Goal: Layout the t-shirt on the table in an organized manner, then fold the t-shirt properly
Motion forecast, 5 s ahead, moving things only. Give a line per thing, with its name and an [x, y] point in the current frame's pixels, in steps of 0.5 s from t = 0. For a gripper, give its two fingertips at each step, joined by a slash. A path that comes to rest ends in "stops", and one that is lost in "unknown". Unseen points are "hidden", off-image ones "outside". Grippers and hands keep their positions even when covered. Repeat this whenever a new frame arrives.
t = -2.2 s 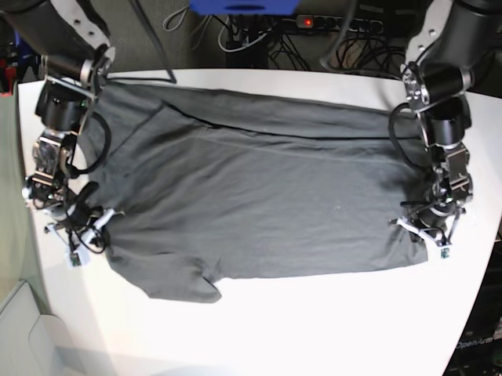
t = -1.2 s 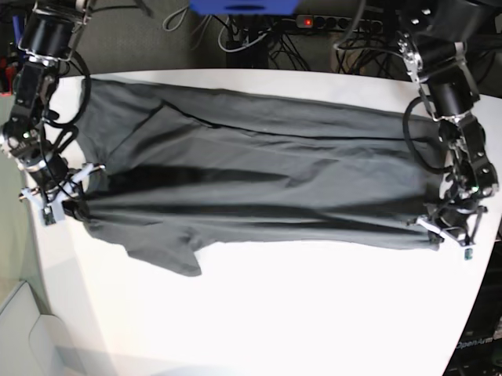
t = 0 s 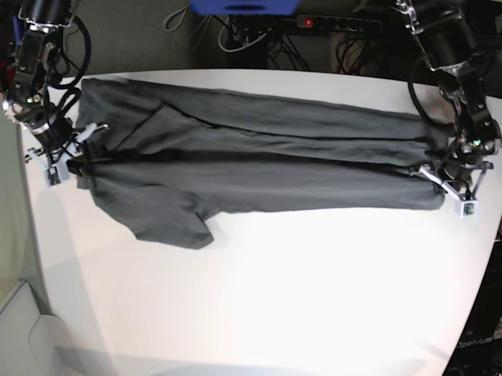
dark grey t-shirt: [246, 155] [245, 151] [244, 148] [243, 147] [243, 146] [243, 146] [243, 146] [243, 146] [242, 145] [243, 139] [243, 139]
robot's left gripper: [437, 192]/[436, 192] [434, 182]/[433, 182] [436, 175]/[435, 175] [450, 163]/[421, 163] [460, 201]/[430, 202] [440, 200]/[412, 205] [435, 196]/[414, 201] [426, 202]/[424, 203] [438, 178]/[436, 178] [447, 146]/[445, 146] [440, 139]/[438, 140]
robot's right gripper: [93, 176]/[91, 177] [94, 162]/[92, 163] [92, 157]/[90, 158] [95, 150]/[76, 158] [68, 166]/[46, 171] [74, 169]/[53, 173] [72, 181]/[51, 185] [73, 180]/[52, 184] [77, 187]/[55, 190] [86, 203]/[64, 206] [139, 225]/[117, 234]

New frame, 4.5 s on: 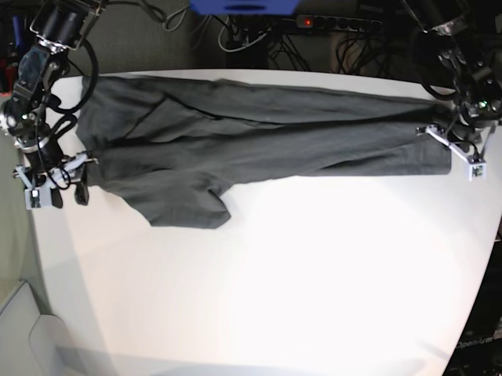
dark grey t-shirt: [243, 139] [243, 139] [243, 139] [243, 140] [246, 136] [250, 133] [255, 131] [253, 131] [250, 131] stops
robot's left gripper: [447, 146]/[445, 146] [440, 139]/[438, 140] [438, 139]/[436, 139] [437, 139]/[435, 140] [437, 140]/[435, 140] [437, 140]/[435, 140] [437, 139]/[435, 140] [437, 140]/[435, 140] [453, 137]/[421, 141] [438, 149]/[404, 149] [431, 148]/[405, 149]
robot's right gripper: [86, 203]/[64, 206] [139, 225]/[117, 234] [170, 226]/[151, 236] [164, 220]/[163, 221] [135, 219]/[133, 220] [110, 174]/[108, 175] [115, 122]/[113, 123] [117, 101]/[115, 103] [119, 96]/[101, 110] [118, 97]/[94, 114] [118, 108]/[94, 125]

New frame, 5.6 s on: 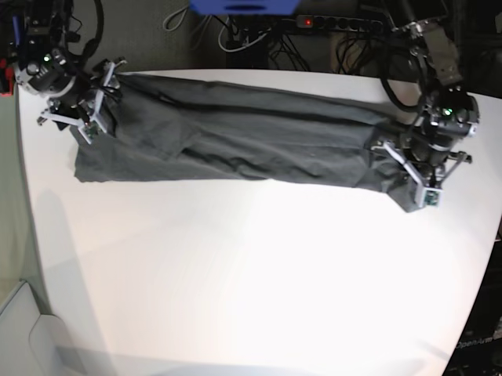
dark grey t-shirt: [245, 136] [218, 133] [200, 131] [199, 131] stops
robot's left gripper: [407, 176]/[402, 175] [273, 166]/[268, 164] [230, 148]/[225, 146] [242, 156]/[207, 137] [277, 179]/[238, 171] [257, 140]/[254, 140] [214, 156]/[211, 154] [293, 140]/[290, 139] [296, 143]/[293, 142] stops
robot's right gripper: [118, 103]/[95, 119] [118, 108]/[94, 124] [120, 108]/[96, 123] [122, 107]/[98, 123] [122, 107]/[98, 123] [125, 107]/[100, 122] [125, 107]/[101, 123] [108, 135]/[79, 148] [111, 146]/[80, 158] [99, 140]/[71, 145] [103, 135]/[76, 138]

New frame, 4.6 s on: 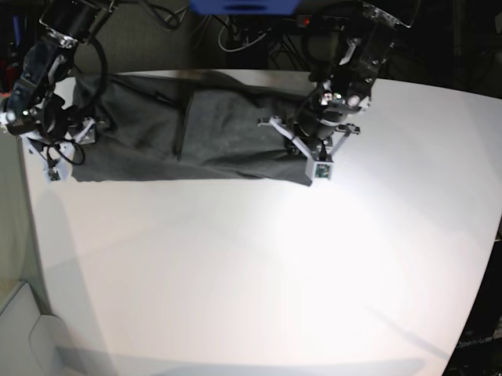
dark grey t-shirt: [196, 129] [195, 133] [195, 136] [212, 129] [227, 133] [248, 137] [273, 136] [278, 133] stops
robot's left gripper: [296, 144]/[294, 144] [296, 145]/[293, 145] [296, 145]/[293, 145] [328, 174]/[326, 174] [387, 135]/[385, 136] [368, 149]/[365, 150] [376, 149]/[374, 150] [443, 100]/[441, 101] [443, 95]/[441, 97] [438, 96]/[436, 97] [433, 97]/[431, 98]
robot's right gripper: [95, 139]/[67, 143] [103, 136]/[76, 139] [104, 140]/[98, 140] [111, 136]/[109, 136] [118, 162]/[115, 163] [225, 162]/[223, 164] [302, 137]/[300, 140] [325, 133]/[323, 136] [325, 138]/[323, 140] [383, 111]/[370, 143] [305, 124]/[300, 131]

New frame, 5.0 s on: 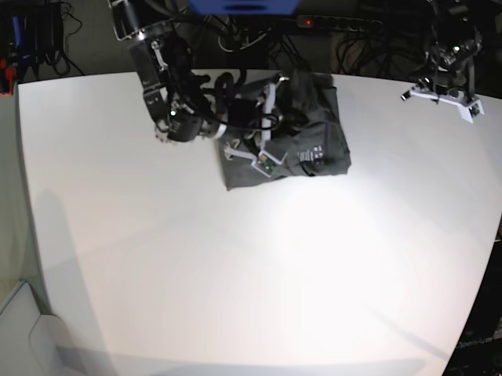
dark grey t-shirt: [281, 130] [282, 130] [284, 130] [285, 129] [281, 128] [281, 127] [281, 127] [280, 127] [268, 129] [252, 139] [235, 152]
robot's left gripper: [433, 97]/[431, 98] [429, 97]/[427, 98] [429, 99]/[427, 100] [427, 100]/[425, 101] [387, 105]/[385, 106] [379, 109]/[376, 110] [375, 121]/[346, 136] [350, 136]/[324, 150] [315, 143]/[303, 147] [295, 174]/[291, 173] [248, 220]/[246, 215]
robot's right gripper: [305, 124]/[300, 131] [317, 124]/[312, 129] [342, 103]/[338, 108] [314, 140]/[310, 147] [288, 148]/[284, 153] [271, 167]/[266, 173] [271, 159]/[266, 165] [264, 159]/[259, 165] [220, 204]/[214, 208] [105, 201]/[98, 203] [51, 173]/[44, 173]

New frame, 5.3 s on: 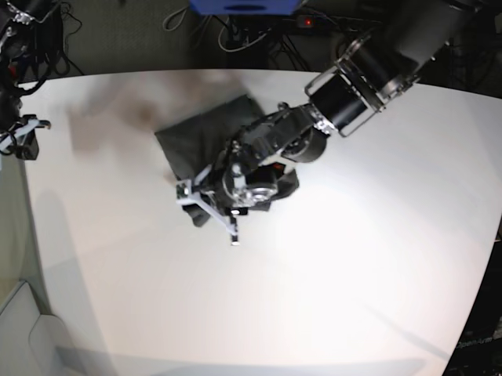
dark grey t-shirt: [224, 159] [211, 152] [217, 158] [217, 157] [217, 156] [220, 155] [224, 156] [225, 156] stops
robot's left gripper: [220, 202]/[219, 197] [193, 189]/[194, 184] [201, 238]/[203, 200] [311, 231]/[310, 229] [330, 155]/[330, 155] [308, 168]/[307, 168] [306, 185]/[306, 185] [441, 175]/[441, 175] outside outside [453, 62]/[453, 62]
robot's right gripper: [38, 158]/[31, 158] [36, 150]/[30, 149] [41, 151]/[35, 150] [79, 160]/[72, 161] [139, 162]/[132, 164] [167, 133]/[160, 136] [167, 124]/[160, 127] [194, 148]/[187, 153] [240, 132]/[233, 136] [248, 129]/[242, 132] [217, 84]/[210, 90]

